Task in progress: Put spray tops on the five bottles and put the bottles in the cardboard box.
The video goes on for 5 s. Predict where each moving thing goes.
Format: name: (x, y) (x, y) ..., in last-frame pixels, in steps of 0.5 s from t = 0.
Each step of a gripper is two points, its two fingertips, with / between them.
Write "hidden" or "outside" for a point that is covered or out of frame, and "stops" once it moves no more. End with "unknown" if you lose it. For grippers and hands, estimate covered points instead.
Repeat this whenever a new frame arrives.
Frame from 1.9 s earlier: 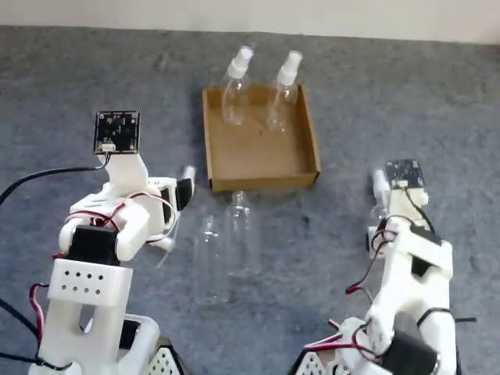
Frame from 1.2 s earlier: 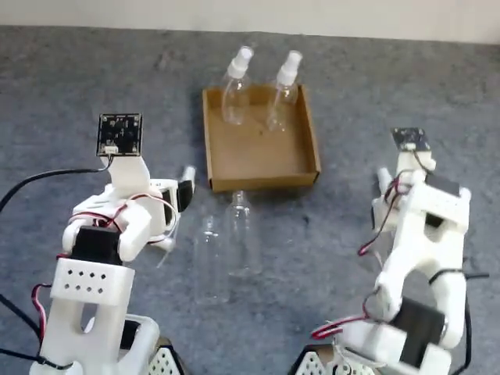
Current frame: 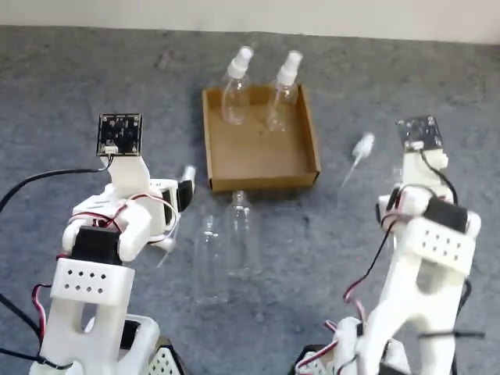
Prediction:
white spray top with curved tube: (359, 155) (355, 168) (355, 168) (355, 168) hidden hidden hidden hidden hidden hidden hidden
left gripper: (143, 187)/(187, 183) (153, 183)/(196, 184) (287, 159)/(314, 180) (342, 147)/(362, 164) (333, 155)/(353, 173) (324, 164)/(344, 182) (324, 165)/(344, 185) (348, 160)/(370, 181) (359, 154)/(383, 174) (357, 160)/(374, 174) (348, 169)/(357, 178)
right gripper: (383, 208)/(418, 210) (389, 213)/(427, 214) (473, 248)/(498, 262) outside outside outside outside outside outside outside outside

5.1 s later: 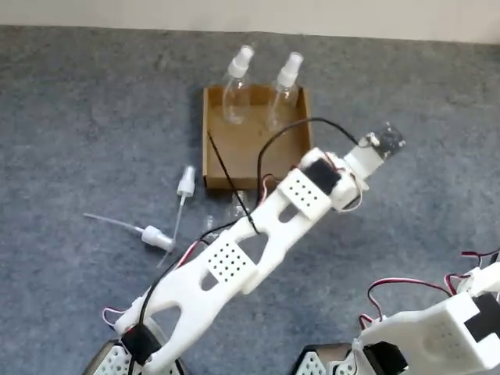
left gripper: (343, 171)/(352, 180) (339, 173)/(353, 191) (352, 166)/(369, 186) (346, 180)/(358, 193) (345, 181)/(358, 195) (367, 166)/(378, 177) (377, 174)/(384, 181) (374, 177)/(380, 183) (362, 164)/(370, 171) (318, 142)/(330, 149) (218, 179)/(237, 185)
right gripper: outside outside outside outside outside outside outside outside outside (424, 213)/(454, 221) (373, 216)/(406, 218)

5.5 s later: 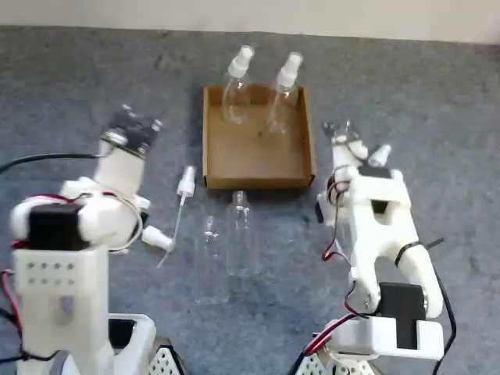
white spray top with curved tube: (369, 175) (373, 176) (376, 176) (380, 178) (380, 178) (395, 145) hidden (182, 230) (173, 230) (168, 230) (168, 230)
left gripper: (119, 216)/(143, 220) (129, 226)/(153, 233) (133, 230)/(157, 238) (134, 230)/(158, 238) (134, 230)/(158, 238) (134, 230)/(158, 238) (26, 214)/(47, 212) (4, 226)/(15, 219) (22, 216)/(41, 211) (62, 202)/(86, 201) (136, 183)/(160, 187)
right gripper: (322, 220)/(357, 215) (326, 209)/(361, 205) (354, 174)/(385, 172) (370, 156)/(398, 159) (386, 160)/(400, 164) (402, 114)/(416, 118) (294, 135)/(311, 133) (178, 197)/(194, 189) (204, 161)/(222, 152) (249, 155)/(271, 146) (325, 194)/(352, 186)

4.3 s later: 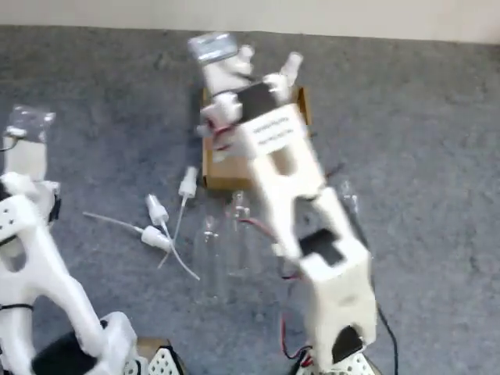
white spray top with curved tube: (168, 230) (168, 230) (168, 230) (167, 231) (156, 236) (143, 240) stops
clear plastic bottle: (349, 222) (349, 222) (349, 222) (349, 222) (349, 222) hidden hidden (355, 180) (333, 187) (295, 200) (258, 212)
white spray top with tube: (181, 208) (181, 208) (181, 208) (177, 208) (163, 208) (151, 195) (151, 166) (151, 137) (154, 121) (160, 114) (165, 107)
white spray top with tube: (138, 231) (138, 231) (139, 231) (140, 233) (127, 245) (107, 259) (104, 261) (101, 263) stops
left gripper: (33, 209)/(56, 206) (107, 191)/(130, 192) (167, 178)/(191, 183) (172, 184)/(191, 189) (162, 182)/(175, 186) (145, 166)/(159, 168) (142, 135)/(157, 136) (139, 104)/(155, 105) (137, 90)/(157, 91) (137, 86)/(163, 88) (137, 82)/(169, 85)
right gripper: (219, 139)/(238, 130) (295, 178)/(319, 170) (355, 210)/(384, 202) (354, 212)/(383, 205) (345, 210)/(375, 205) (333, 206)/(364, 201) (336, 198)/(369, 193) (338, 191)/(373, 185) (314, 195)/(351, 185) (273, 208)/(311, 190) (231, 221)/(271, 195)

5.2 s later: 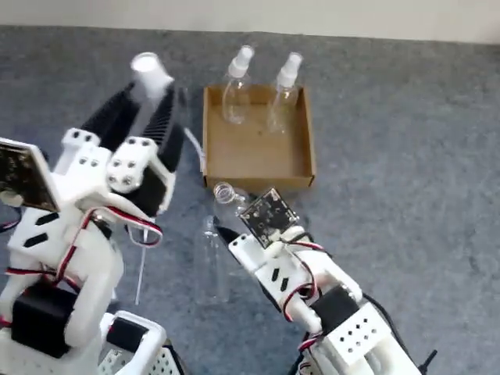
clear plastic bottle: (243, 217) (243, 216) (244, 216) (244, 216) (244, 216) (245, 216) (244, 218) (245, 220) (230, 207) (252, 166) (248, 109)
white spray top with tube: (167, 105) (181, 106) (195, 107) (202, 114) (220, 123) (227, 129) (227, 165) (234, 181) (217, 179) (243, 127) (245, 71)
left gripper: (137, 80)/(172, 84) (154, 80)/(189, 84) (171, 79)/(205, 83) (177, 87)/(212, 90) (198, 101)/(233, 105) (206, 105)/(241, 110) (208, 144)/(236, 150) (219, 164)/(245, 170) (195, 162)/(226, 168) (178, 166)/(222, 178) (170, 178)/(223, 182)
right gripper: (215, 226)/(255, 197) (214, 224)/(254, 194) (214, 223)/(253, 192) (214, 223)/(252, 192) (214, 224)/(250, 193) (215, 224)/(251, 193) (216, 223)/(251, 195) (220, 227)/(253, 199) (212, 222)/(243, 195) (230, 179)/(267, 158) (227, 113)/(266, 100)

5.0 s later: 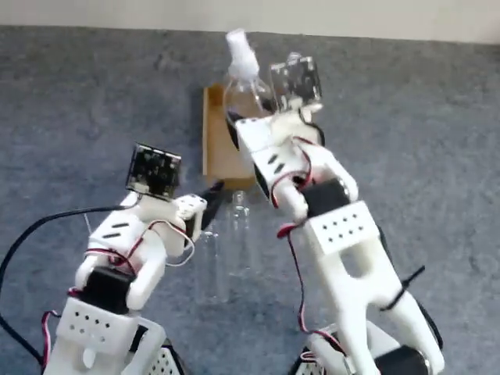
clear plastic bottle: (248, 109) (220, 142) (232, 138) (232, 114) (232, 117) (232, 121) (232, 124) (229, 126) (226, 127) (225, 129) (226, 131)
white spray top with tube: (245, 71) (208, 102) (221, 100) (226, 81) (226, 86) (227, 90) (227, 95) (224, 96) (220, 97) (221, 100) (222, 103)
left gripper: (170, 178)/(223, 182) (181, 184)/(237, 202) (180, 177)/(236, 193) (120, 155)/(148, 150) stops
right gripper: (227, 113)/(266, 100) (197, 149)/(234, 131) (202, 141)/(245, 125) (207, 111)/(245, 102) (208, 112)/(246, 104) (209, 114)/(247, 106) (210, 116)/(248, 108) (208, 117)/(245, 109) (206, 118)/(242, 111) (206, 121)/(242, 112) (207, 124)/(243, 114)

